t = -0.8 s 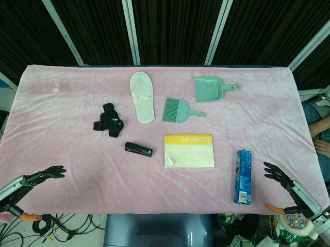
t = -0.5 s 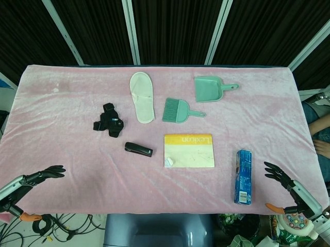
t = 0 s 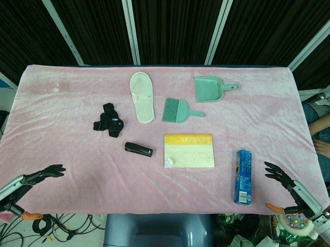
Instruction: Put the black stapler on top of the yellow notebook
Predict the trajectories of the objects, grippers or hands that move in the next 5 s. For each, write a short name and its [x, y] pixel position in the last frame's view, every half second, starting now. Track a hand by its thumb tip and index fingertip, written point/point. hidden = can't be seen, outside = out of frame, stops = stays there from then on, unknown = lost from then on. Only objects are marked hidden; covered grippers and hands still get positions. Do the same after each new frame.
black stapler: [139, 149] [139, 149] [139, 149] [139, 149] [139, 149] [139, 149] [139, 149] [141, 145] [156, 139] [174, 143] [179, 146]
left robot hand: [42, 217]/[64, 174] [47, 212]/[64, 172] [66, 175]/[77, 141] [97, 153]/[108, 126] [126, 151]/[139, 130] [137, 155]/[148, 139] [138, 154]/[145, 143] [141, 149]/[147, 140] [155, 144]/[160, 135] [174, 148]/[180, 138] [179, 151]/[185, 140]
right robot hand: [266, 204]/[265, 175] [266, 204]/[266, 175] [264, 202]/[266, 175] [260, 200]/[267, 173] [257, 199]/[267, 172] [258, 197]/[269, 171] [259, 196]/[270, 170] [260, 195]/[271, 170] [260, 195]/[272, 170] stops

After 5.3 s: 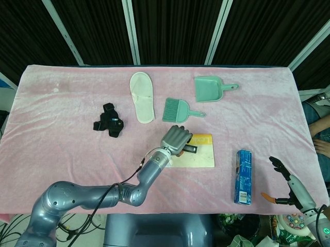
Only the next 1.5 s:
left robot hand: [182, 152]/[188, 142] [183, 154]/[195, 131] [149, 140]/[162, 115] [85, 148]/[94, 120]
right robot hand: [261, 193]/[274, 168] [262, 193]/[275, 168] [269, 189]/[285, 165] [285, 183]/[296, 152]

